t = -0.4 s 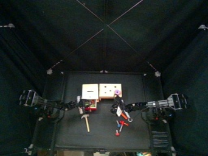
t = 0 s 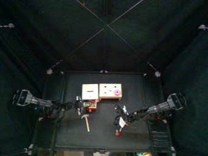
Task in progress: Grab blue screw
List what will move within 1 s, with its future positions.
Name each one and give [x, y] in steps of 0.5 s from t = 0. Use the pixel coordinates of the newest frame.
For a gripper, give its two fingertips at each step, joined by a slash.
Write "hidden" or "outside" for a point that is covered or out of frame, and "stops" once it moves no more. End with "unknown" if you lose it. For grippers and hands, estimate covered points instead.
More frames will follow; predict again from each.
right gripper: [116, 125]/[115, 119] [119, 128]/[115, 121] [121, 126]/[116, 121]

